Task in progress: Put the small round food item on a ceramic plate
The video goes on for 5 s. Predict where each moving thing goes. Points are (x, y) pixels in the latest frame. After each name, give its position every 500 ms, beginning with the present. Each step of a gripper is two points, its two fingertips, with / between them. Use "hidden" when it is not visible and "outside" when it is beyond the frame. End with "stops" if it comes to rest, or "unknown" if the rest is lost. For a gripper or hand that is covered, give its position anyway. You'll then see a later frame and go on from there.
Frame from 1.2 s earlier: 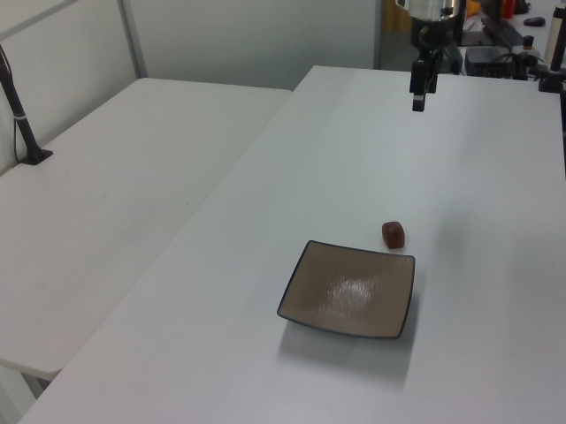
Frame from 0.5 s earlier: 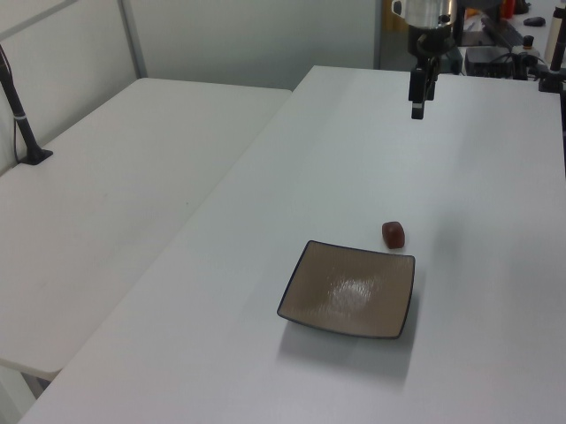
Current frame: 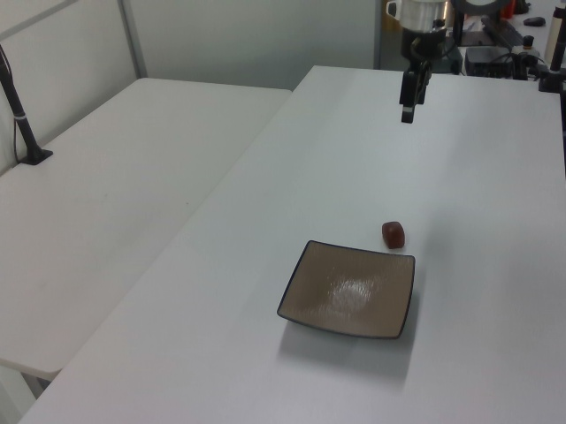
small reddish-brown food item: (394, 235) (394, 235) (394, 235) (394, 235) (394, 235) (393, 233) (382, 222) (366, 214) (361, 254) (361, 280) (361, 280)
gripper: (419, 108)/(409, 126) (413, 141)/(386, 155) (409, 179)/(370, 183) (409, 212)/(370, 215) (412, 239)/(376, 247) (398, 245)/(388, 247) (386, 234)/(378, 237) (363, 216)/(356, 220) (366, 257)/(361, 261) (374, 265)/(351, 287) (381, 243)/(366, 270)

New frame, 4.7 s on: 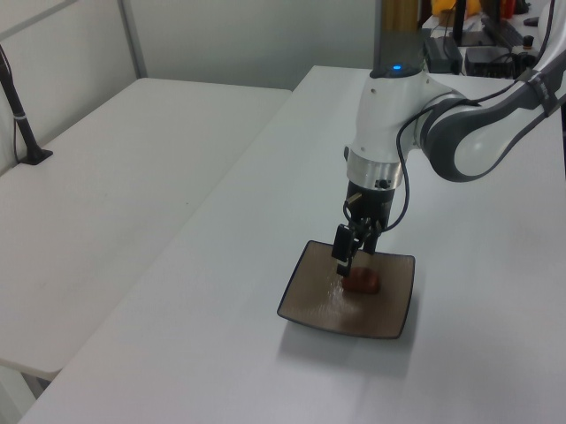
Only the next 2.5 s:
gripper: (370, 260)/(346, 282) (399, 219)/(396, 250) (427, 152)/(423, 182) (441, 105)/(431, 128) (445, 99)/(435, 117) (445, 100)/(435, 117)

